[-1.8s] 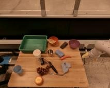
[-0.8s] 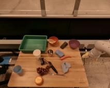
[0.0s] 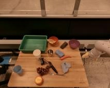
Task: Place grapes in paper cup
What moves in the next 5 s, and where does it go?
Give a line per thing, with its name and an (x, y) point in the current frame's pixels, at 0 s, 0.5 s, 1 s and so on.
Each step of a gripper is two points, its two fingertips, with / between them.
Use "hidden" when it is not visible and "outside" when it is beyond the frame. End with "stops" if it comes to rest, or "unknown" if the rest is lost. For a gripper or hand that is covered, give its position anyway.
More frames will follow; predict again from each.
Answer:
robot's right gripper: (84, 57)/(95, 62) (84, 57)/(96, 61) (76, 56)/(87, 58) (64, 63)/(75, 61) (61, 66)/(72, 63) (62, 65)/(72, 62) (54, 64)/(64, 58) (45, 69)/(54, 60) (38, 74)/(45, 62) (35, 75)/(41, 64) (37, 74)/(43, 64)

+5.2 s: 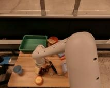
bunch of dark red grapes: (44, 70) (44, 70) (44, 70) (46, 69) (48, 66) (47, 60) (46, 54) (45, 50) (44, 50) (43, 48) (41, 47)
robot's right gripper: (38, 73)/(44, 63) (39, 73)/(45, 63) (41, 72)/(47, 65) (44, 70)/(46, 67) (45, 67)/(46, 66) (45, 59)/(46, 59) (44, 51)/(44, 50) (41, 47)/(41, 47) (42, 49)/(42, 48) (41, 49)/(42, 48) (37, 46)/(37, 45)

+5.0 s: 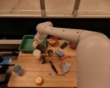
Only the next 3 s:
bunch of dark red grapes: (41, 47) (37, 47) (34, 48) (35, 50) (36, 52) (36, 53) (32, 52)
robot's right gripper: (37, 46)/(37, 45) (32, 45)/(33, 45) (30, 46)/(30, 46) (31, 49)/(32, 48) (30, 52)/(36, 47) (31, 52)/(38, 47) (30, 51)/(37, 46)

